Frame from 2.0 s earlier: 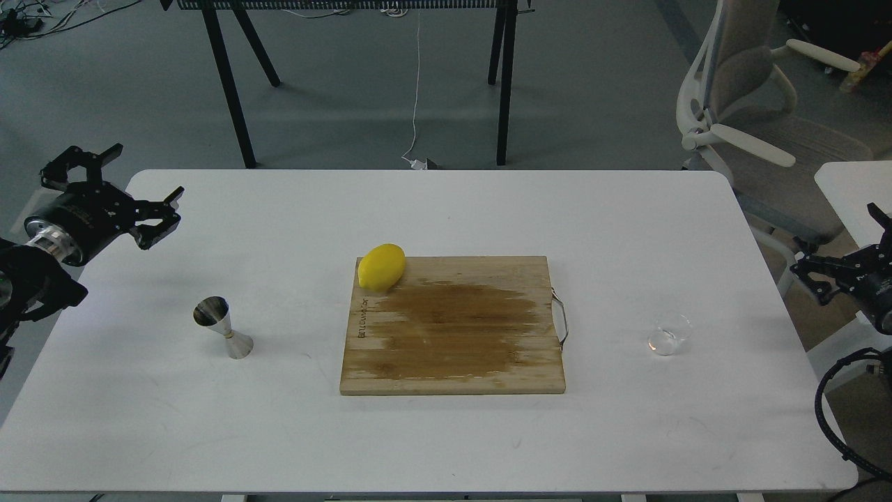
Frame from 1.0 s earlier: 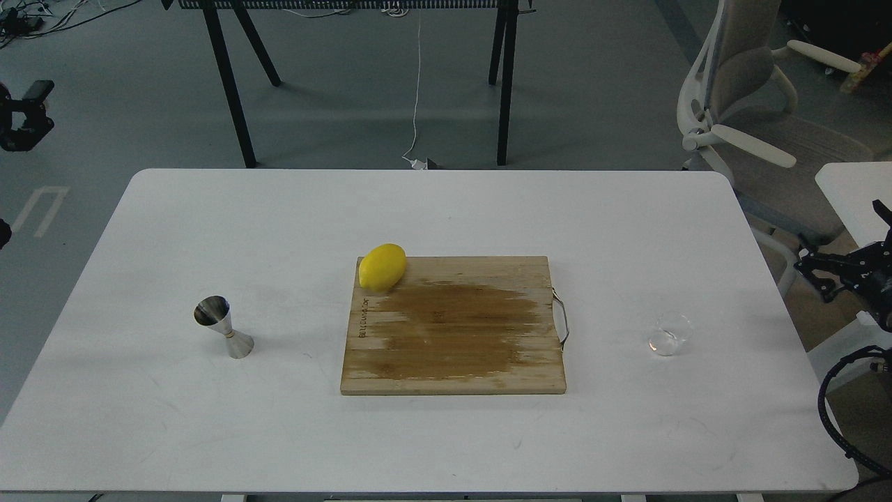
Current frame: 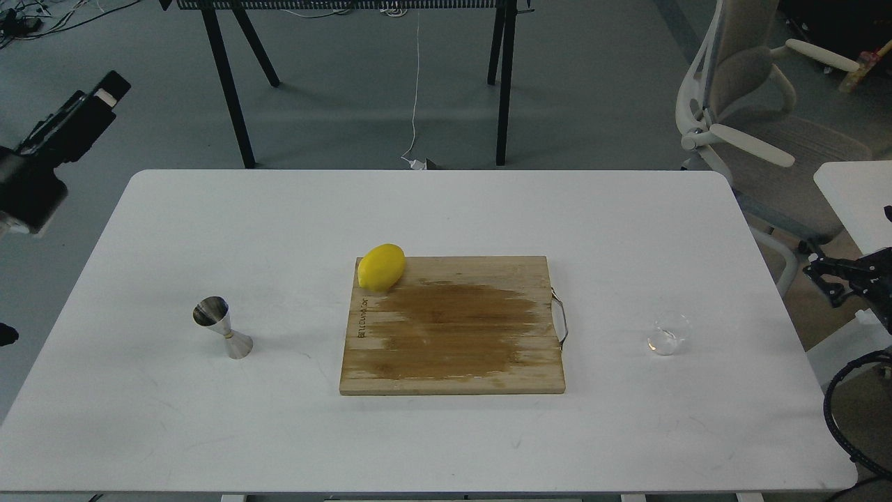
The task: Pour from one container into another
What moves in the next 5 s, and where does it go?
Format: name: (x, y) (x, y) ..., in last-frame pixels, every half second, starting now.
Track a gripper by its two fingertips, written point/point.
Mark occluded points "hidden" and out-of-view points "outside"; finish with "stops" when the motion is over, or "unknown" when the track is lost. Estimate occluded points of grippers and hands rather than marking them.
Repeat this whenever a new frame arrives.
steel jigger: (223, 328) (223, 328) (223, 328) (223, 328) (223, 328) (223, 328) (223, 328) (224, 291) (307, 157) (452, 243) (452, 283)
robot's left gripper: (113, 89)/(77, 101) (166, 223)/(123, 221) (200, 320)/(156, 314) (208, 349)/(164, 348) (242, 339)/(199, 340) (249, 322)/(211, 324) (247, 315)/(226, 315) (244, 287)/(241, 287) (353, 142)/(349, 141) (506, 250)/(504, 248) (470, 282)/(468, 281)
robot's right gripper: (889, 208)/(816, 236) outside/(825, 245) outside/(827, 253) outside/(830, 253) outside/(831, 253) outside/(832, 255) outside/(832, 257) outside/(835, 261) outside/(855, 283) outside/(855, 289) outside/(850, 286)

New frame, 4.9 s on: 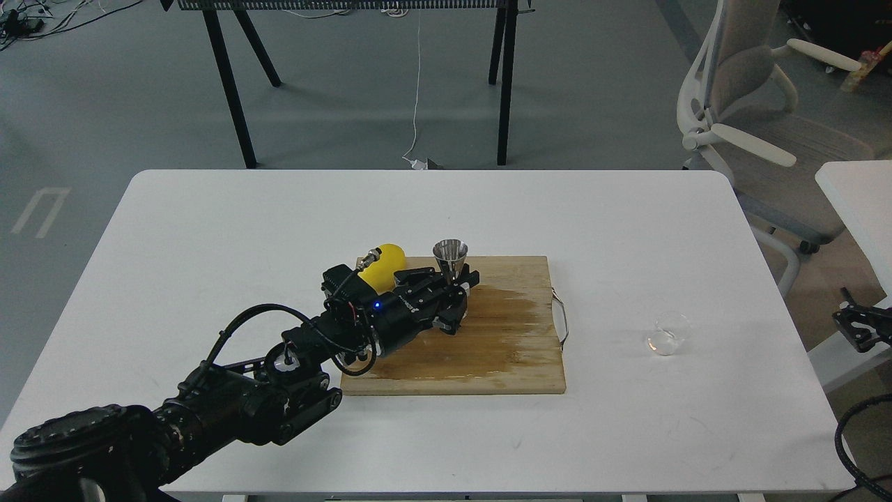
steel jigger: (452, 280) (455, 293) (458, 306) (460, 315) stops
robot's left gripper: (477, 276)/(475, 275) (469, 297)/(467, 295) (481, 305)/(465, 292) (484, 329)/(447, 298) (479, 339)/(443, 310) (473, 338)/(436, 309) (456, 341)/(420, 312) (314, 250)/(277, 243) (180, 170)/(183, 215) (127, 155)/(149, 205) (137, 167)/(159, 216)
robot's right gripper: outside/(850, 287) outside/(850, 288) outside/(848, 289) outside/(848, 293) outside/(846, 294) outside/(845, 295) outside/(846, 295) outside/(845, 293) outside/(825, 259) (825, 305)/(761, 317) (796, 331)/(735, 342)

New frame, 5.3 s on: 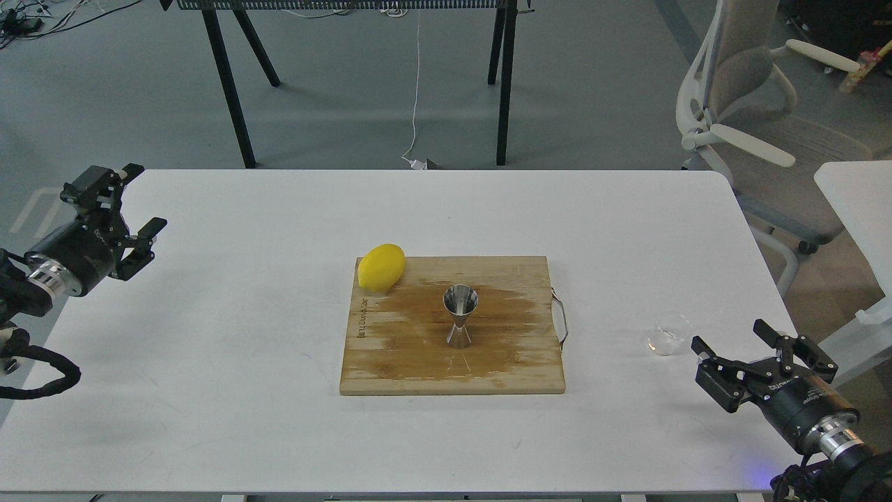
small clear glass cup: (669, 335) (669, 335) (669, 335) (669, 335) (670, 334) (668, 328) (653, 289) (584, 159) (506, 204) (486, 239) (477, 253)
robot's left gripper: (135, 170)/(156, 219) (132, 176)/(153, 225) (126, 180)/(147, 228) (122, 185)/(142, 234) (119, 190)/(139, 238) (117, 191)/(137, 239) (129, 194)/(149, 241) (145, 196)/(164, 243) (152, 197)/(171, 244) (153, 198)/(172, 245) (159, 199)/(178, 246)
robot's right gripper: (753, 323)/(696, 337) (727, 347)/(673, 359) (703, 341)/(652, 350) (700, 334)/(653, 340) (689, 326)/(651, 330) (676, 328)/(655, 330) (660, 280)/(641, 285) (567, 129)/(550, 148) (492, 187)/(488, 209) (478, 221)/(479, 242) (464, 233)/(466, 253)

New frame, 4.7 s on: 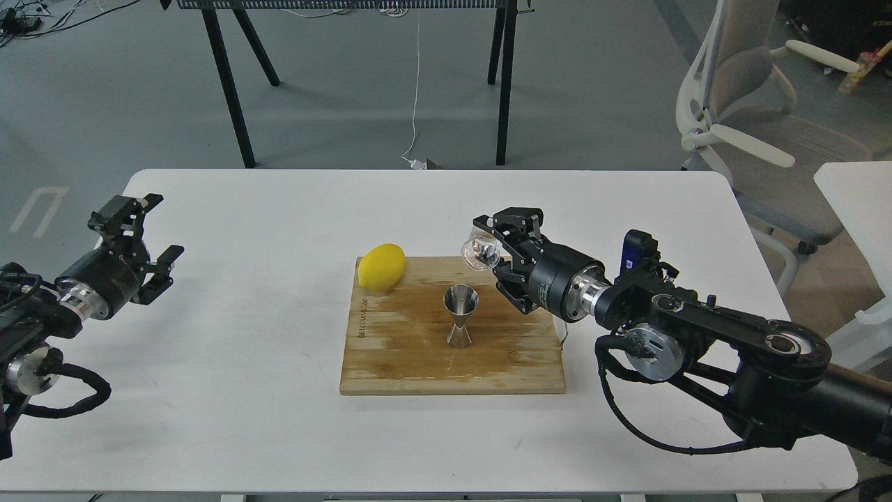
small clear glass cup: (484, 248) (470, 257) (464, 261) (461, 262) (461, 268) (461, 269) (462, 270) (463, 271) (461, 271) (460, 269) (461, 263)
robot's right gripper: (474, 225)/(475, 245) (456, 237)/(460, 257) (450, 239)/(456, 257) (449, 237)/(456, 254) (449, 242)/(457, 258) (448, 245)/(457, 260) (448, 248)/(459, 262) (448, 250)/(459, 262) (446, 254)/(458, 265) stops

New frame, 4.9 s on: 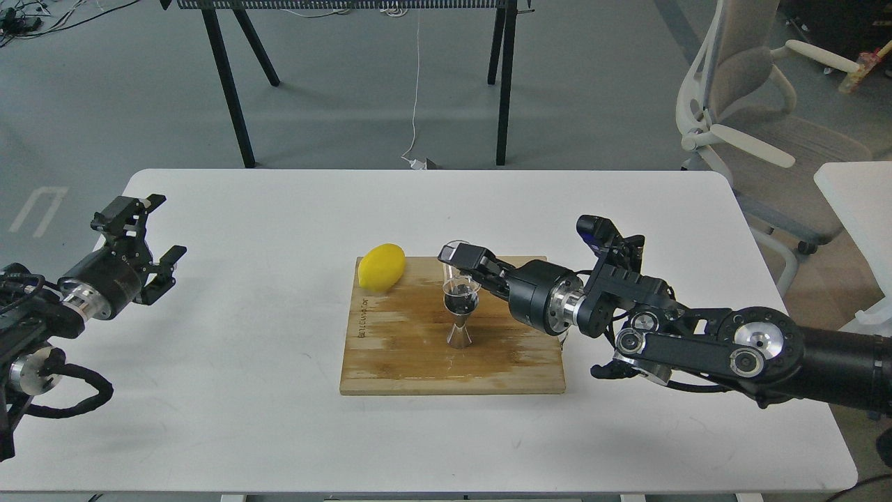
small clear glass cup: (460, 269) (467, 233) (573, 216) (673, 280) (691, 328) (689, 330) (688, 331) (684, 332) stops
robot's right gripper: (444, 256)/(456, 266) (451, 225)/(460, 240) (577, 156)/(558, 173) (698, 291)/(677, 290) (700, 328)/(678, 325) (703, 325)/(667, 322) (713, 330)/(660, 325) (710, 331)/(655, 325) stops

